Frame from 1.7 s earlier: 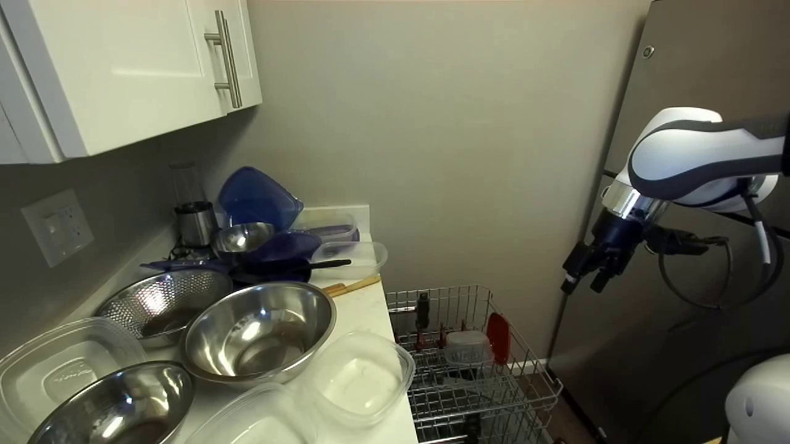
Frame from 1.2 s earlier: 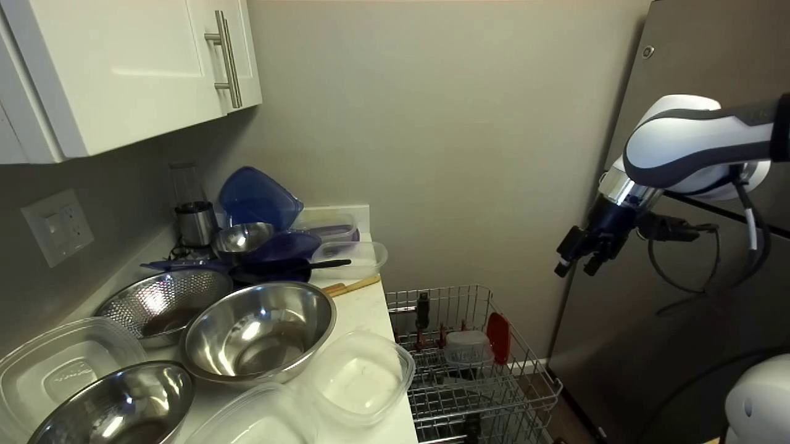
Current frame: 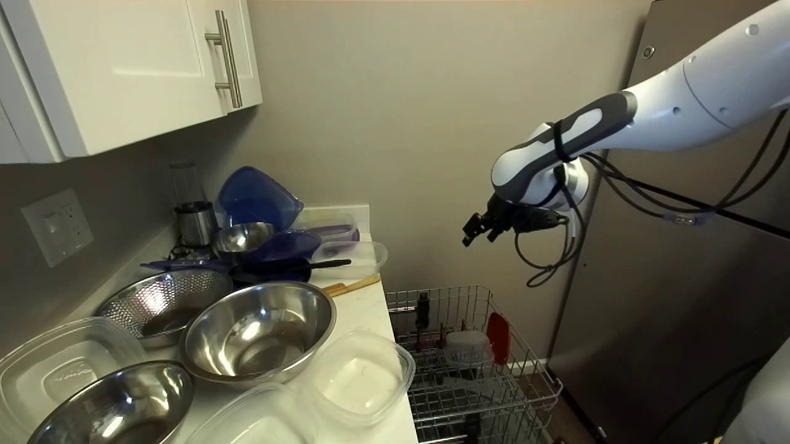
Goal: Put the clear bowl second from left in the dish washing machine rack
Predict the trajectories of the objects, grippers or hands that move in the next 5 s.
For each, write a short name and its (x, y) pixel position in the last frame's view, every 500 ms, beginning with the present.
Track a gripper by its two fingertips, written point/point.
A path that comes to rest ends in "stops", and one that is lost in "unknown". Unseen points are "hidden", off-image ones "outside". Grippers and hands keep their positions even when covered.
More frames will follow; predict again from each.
gripper: (488, 240)/(465, 244) (446, 231)/(428, 230) (433, 238)/(419, 233) (413, 247)/(402, 237) (398, 249)/(390, 234) (388, 251)/(385, 233) (387, 256)/(386, 236) (387, 258)/(389, 237) (390, 259)/(397, 237) (385, 262)/(393, 239) (383, 257)/(395, 235)

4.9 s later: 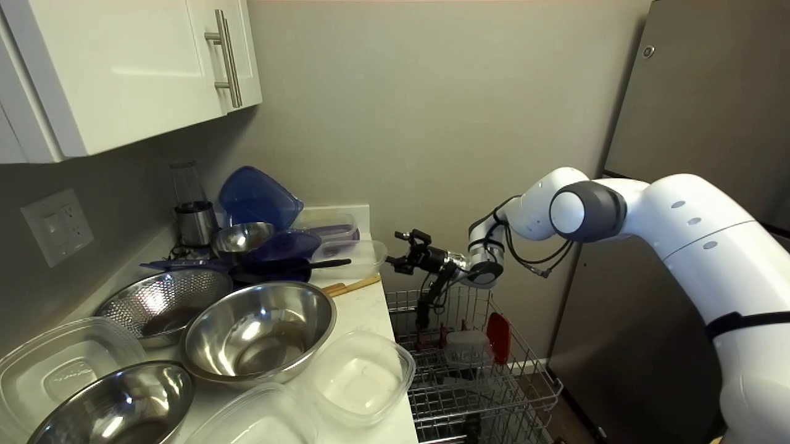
clear plastic bowl: (348, 259) (348, 257) (349, 254) (355, 250) (359, 245) (362, 235) (366, 226) (372, 219) (377, 212) (383, 211) (388, 211)
black-handled utensil: (294, 268) (294, 268) (294, 268) (296, 268) (299, 267) (303, 264) (308, 261) (312, 259) (315, 257) (308, 259) (298, 266)
gripper: (383, 258)/(394, 236) (383, 257)/(394, 237) (383, 248)/(389, 238) (387, 242)/(387, 241) (392, 234)/(392, 234) (400, 219)/(400, 219) (400, 217)/(400, 216) (402, 211)/(403, 211) (409, 205)/(409, 204) (415, 209)/(415, 209) (419, 208)/(419, 207)

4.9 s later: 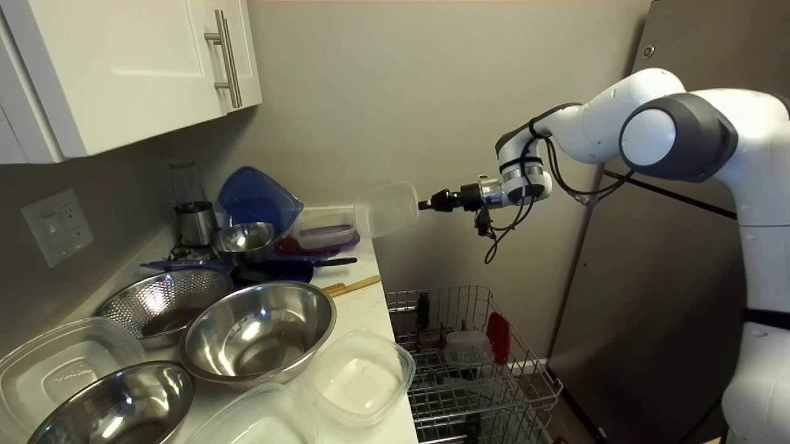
clear plastic bowl: (386, 210) (395, 217) (404, 225) (415, 236) (424, 254) (427, 274) (427, 294) (429, 302) (428, 300) (424, 305) (421, 314)
gripper: (419, 207)/(418, 207) (424, 216)/(423, 216) (432, 213)/(432, 214) (444, 216)/(443, 217) (446, 233)/(446, 234) (443, 249)/(443, 249) (439, 268)/(439, 268) (437, 277)/(437, 277) (436, 271)/(436, 271) (433, 274)/(433, 275) (430, 285)/(430, 286)

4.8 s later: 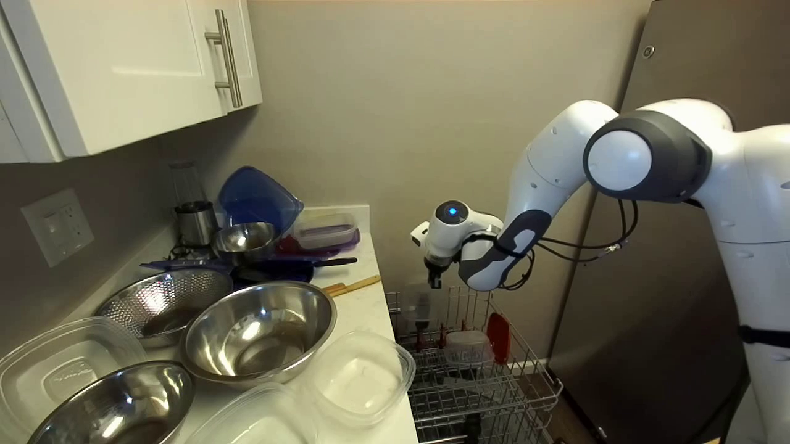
clear plastic bowl: (422, 310) (419, 321) (417, 325) (421, 326) (424, 331) (420, 339) (416, 355) (422, 367) stops
gripper: (431, 280)/(431, 281) (427, 295)/(427, 296) (421, 309)/(421, 310) (428, 309)/(428, 310) (436, 311)/(437, 312) (430, 325)/(431, 326) (425, 350)/(425, 351) (441, 402)/(441, 403) (440, 394)/(441, 408) (439, 383)/(441, 405) (444, 364)/(445, 395)

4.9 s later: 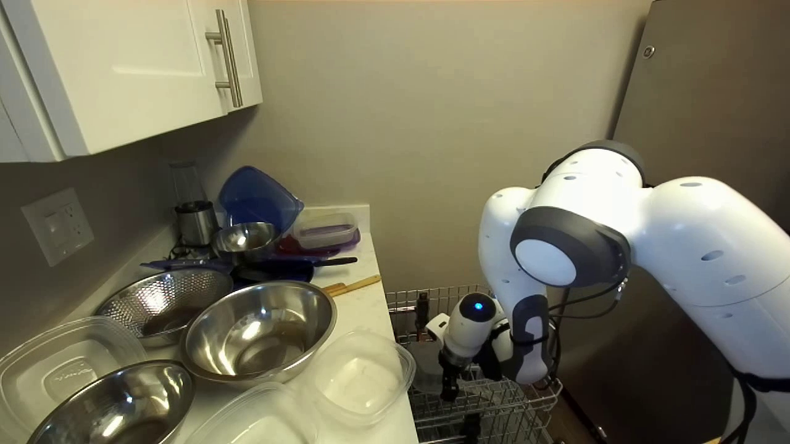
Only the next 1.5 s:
gripper: (443, 365)/(444, 396) (454, 369)/(454, 399) (461, 376)/(460, 404) (463, 351)/(459, 377)

